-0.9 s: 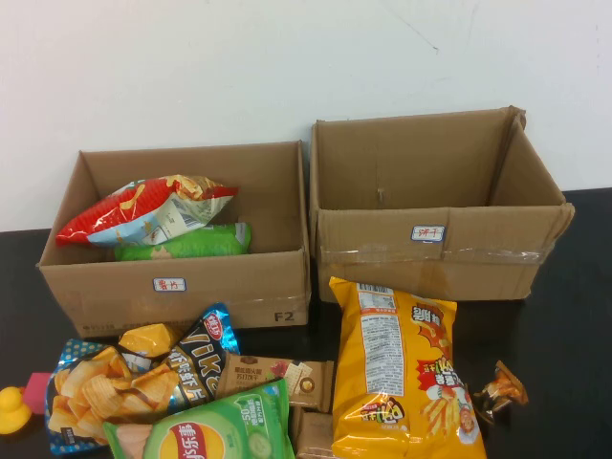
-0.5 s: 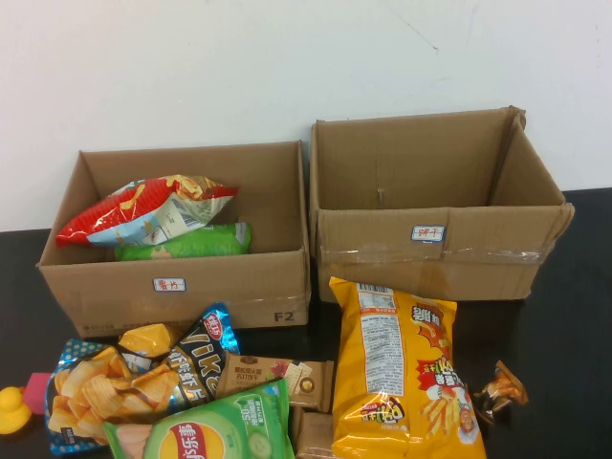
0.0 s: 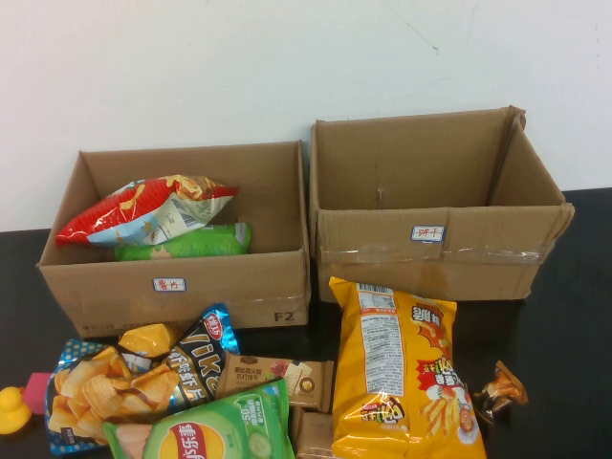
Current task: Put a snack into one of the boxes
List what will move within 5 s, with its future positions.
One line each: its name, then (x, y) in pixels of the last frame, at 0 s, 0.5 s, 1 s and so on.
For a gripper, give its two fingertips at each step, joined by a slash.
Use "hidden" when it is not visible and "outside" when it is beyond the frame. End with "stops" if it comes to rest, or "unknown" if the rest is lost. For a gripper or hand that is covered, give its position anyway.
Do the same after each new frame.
small yellow snack packet: hidden hidden hidden hidden hidden hidden hidden hidden (430, 409) (485, 129) (429, 204)
robot's right gripper: outside outside outside outside outside outside outside outside (418, 441)/(434, 419) (452, 141)/(473, 127) (427, 150)/(471, 124)

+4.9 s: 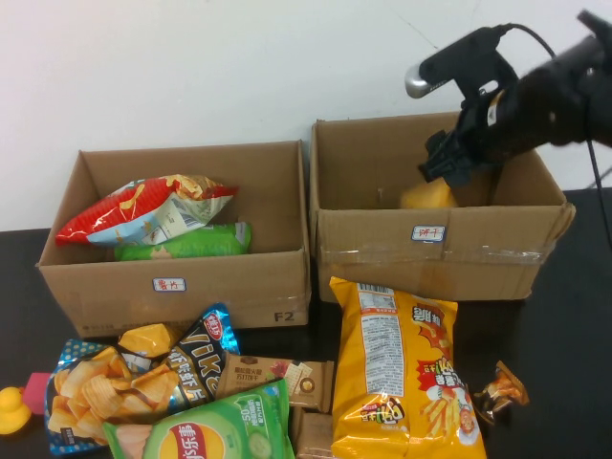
small orange-brown wrapped snack: (500, 392) (500, 392) (500, 392) (500, 393) (505, 393) (513, 392) hidden hidden hidden hidden hidden
robot's right gripper: (421, 153)/(460, 129) (499, 166)/(509, 160) (500, 367)/(505, 357) (473, 399)/(502, 358) (467, 406)/(492, 380) (494, 326)/(502, 319) (503, 184)/(512, 176) (417, 161)/(447, 139) (428, 80)/(429, 79) (602, 161)/(603, 160) outside

